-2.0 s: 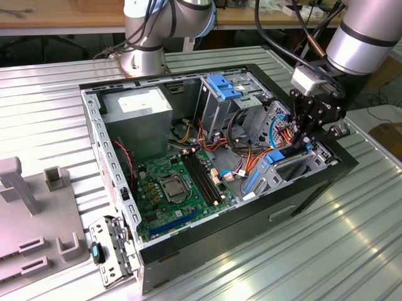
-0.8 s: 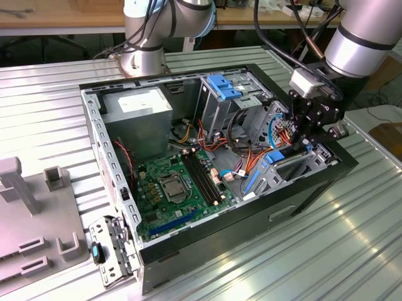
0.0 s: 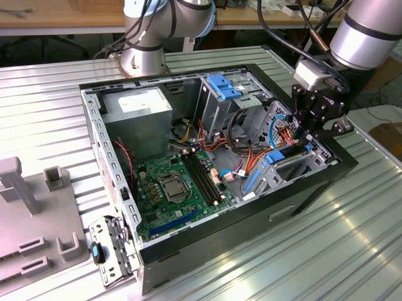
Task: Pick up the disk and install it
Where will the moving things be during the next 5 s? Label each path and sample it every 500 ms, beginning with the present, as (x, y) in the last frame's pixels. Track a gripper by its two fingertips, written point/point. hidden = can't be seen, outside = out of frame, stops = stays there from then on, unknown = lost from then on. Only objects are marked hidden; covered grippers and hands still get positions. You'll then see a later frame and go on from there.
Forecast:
gripper: (300, 136)/(304, 141) (302, 138)/(302, 139) (302, 138)/(303, 138) (309, 125)/(309, 126) (307, 121)/(307, 121) (304, 114)/(304, 115) (307, 114)/(307, 115) (303, 111)/(304, 112) (299, 108)/(299, 108) stops

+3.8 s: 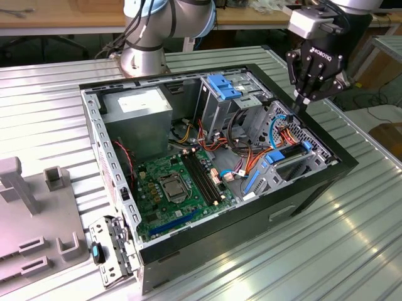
gripper: (301, 109)/(301, 109) (296, 108)/(296, 108) (296, 110)/(297, 110) (297, 110)/(297, 111) (295, 111)/(299, 113) (292, 110)/(301, 115) (290, 109)/(299, 115) (289, 109)/(298, 115) (290, 112)/(300, 117) stops

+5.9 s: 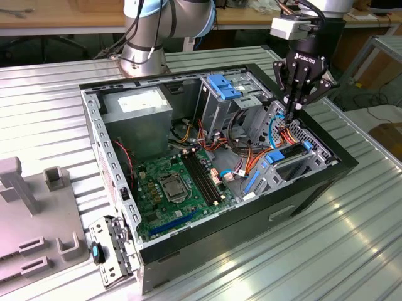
gripper: (293, 115)/(295, 117) (293, 115)/(295, 117) (292, 115)/(295, 117) (291, 115)/(296, 118) (290, 115)/(296, 118) (290, 115)/(296, 118) (290, 114)/(298, 119) (288, 114)/(299, 120) (293, 116)/(305, 121) (293, 116)/(305, 121) (290, 116)/(301, 121)

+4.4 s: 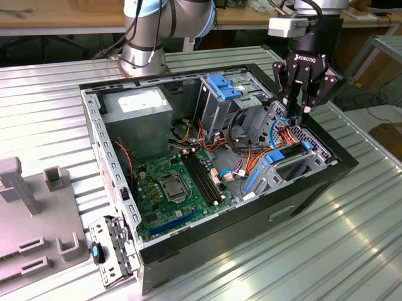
gripper: (293, 116)/(305, 121) (290, 116)/(302, 121) (290, 116)/(301, 121) (288, 114)/(299, 119) (288, 115)/(299, 119) (289, 115)/(298, 119) (292, 117)/(295, 118) (296, 121)/(298, 122) (293, 123)/(296, 125) (296, 127)/(298, 129) (295, 129)/(298, 131)

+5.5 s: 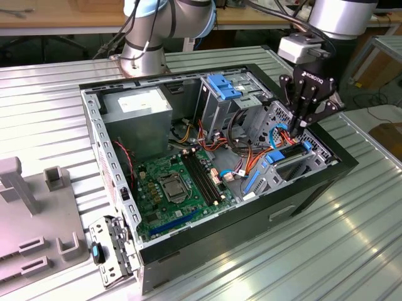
gripper: (297, 130)/(299, 132) (297, 132)/(299, 134) (298, 135)/(301, 136) (297, 137)/(300, 139) (295, 140)/(298, 142) (294, 141)/(297, 143) (294, 141)/(296, 143) (293, 140)/(296, 142) (294, 141)/(296, 143) (291, 139)/(293, 141) (289, 138)/(292, 140)

